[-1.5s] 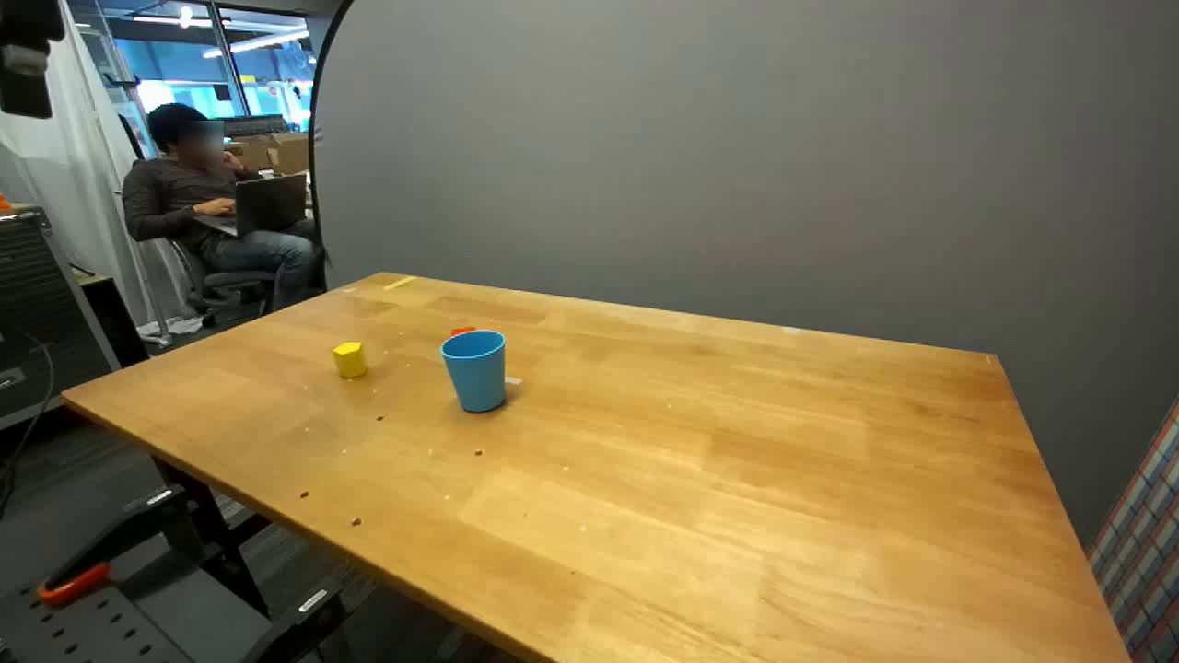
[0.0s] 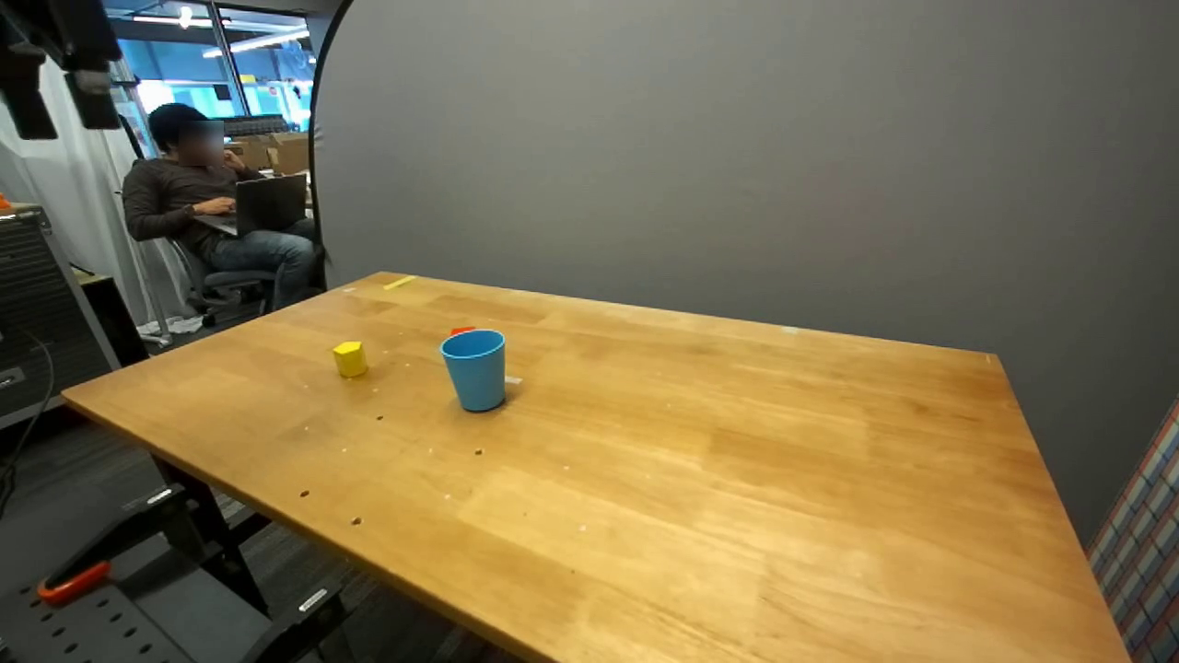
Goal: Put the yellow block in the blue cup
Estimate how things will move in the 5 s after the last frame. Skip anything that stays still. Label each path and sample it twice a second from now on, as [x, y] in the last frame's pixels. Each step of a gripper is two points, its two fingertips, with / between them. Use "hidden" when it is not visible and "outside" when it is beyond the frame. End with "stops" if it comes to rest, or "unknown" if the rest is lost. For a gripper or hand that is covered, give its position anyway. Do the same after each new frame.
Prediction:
yellow block: [350, 359] [350, 359] [350, 359] [350, 359] [350, 359] [350, 359] [354, 357] [361, 352] [367, 344] [372, 332] [386, 264]
gripper: [109, 128]/[51, 139] [191, 219]/[131, 229] [316, 265]/[264, 275] [362, 316]/[317, 313] [384, 337]/[343, 331] [359, 370]/[320, 362] [339, 374]/[321, 373] [379, 357]/[347, 360] [392, 346]/[356, 351] [383, 333]/[364, 336] [386, 247]/[374, 252]

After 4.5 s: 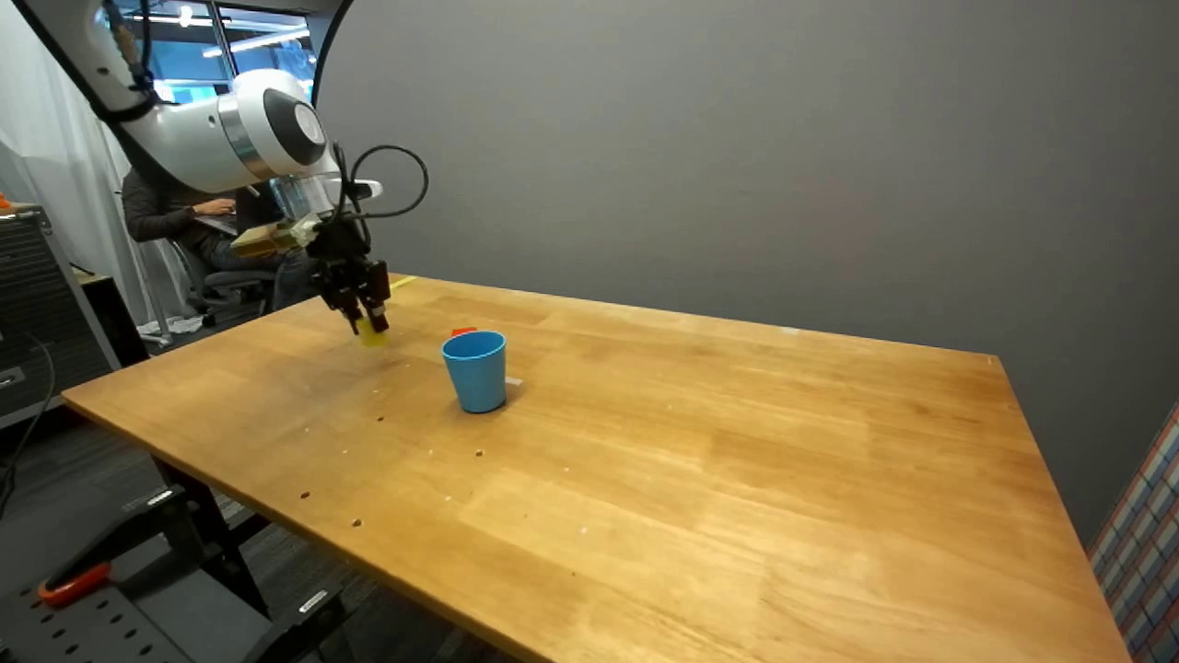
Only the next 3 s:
yellow block: [372, 331] [387, 260] [406, 254] [417, 284] hidden hidden hidden
gripper: [382, 328]/[364, 331] [387, 244]/[375, 248] [407, 253]/[403, 258] [415, 280]/[411, 282] [436, 309]/[431, 308] [457, 305]/[450, 303] [445, 296]/[432, 291]

